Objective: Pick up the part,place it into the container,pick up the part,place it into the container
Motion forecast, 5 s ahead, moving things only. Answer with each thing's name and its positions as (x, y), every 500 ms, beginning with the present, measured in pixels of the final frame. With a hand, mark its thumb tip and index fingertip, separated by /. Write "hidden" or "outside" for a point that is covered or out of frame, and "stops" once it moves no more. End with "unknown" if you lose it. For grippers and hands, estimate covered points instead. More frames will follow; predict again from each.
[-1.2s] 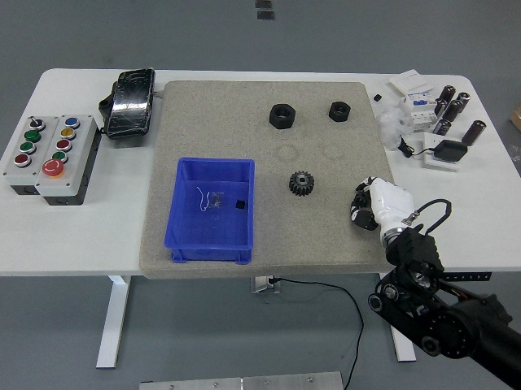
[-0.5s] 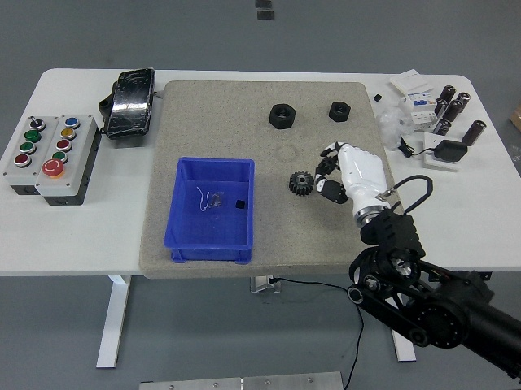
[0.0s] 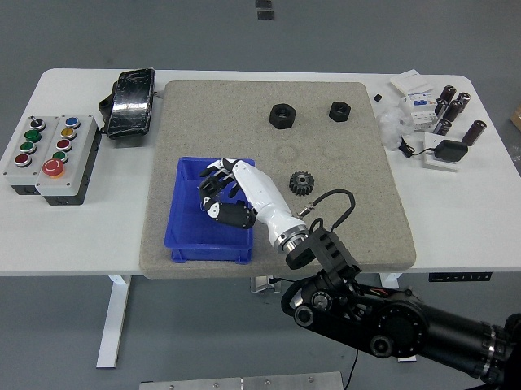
small black gear: (210, 188) (208, 205) (184, 237) (185, 236) (185, 236) (185, 236) (185, 236) (185, 236) (185, 236) (189, 236) (191, 236)
large black gear: (301, 183) (301, 183) (301, 183) (301, 183) (301, 183) (301, 183) (301, 178) (266, 172) (217, 181) (225, 203) (232, 213)
white and black robot hand: (203, 200)/(201, 174) (201, 215)/(199, 187) (217, 190)/(222, 158) (265, 164)/(273, 129) (283, 187)/(295, 153) (285, 194)/(299, 164) (293, 189)/(300, 164) (260, 186)/(262, 156) (215, 199)/(210, 163) (212, 197)/(214, 156) (254, 153)/(273, 115)

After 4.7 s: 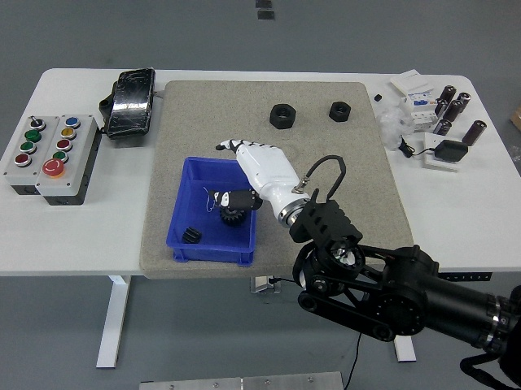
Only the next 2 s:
white and black robot hand: (210, 193)/(217, 147) (284, 126)/(309, 93) (400, 92)/(412, 85) (461, 119)/(443, 123) (468, 123)/(442, 121)

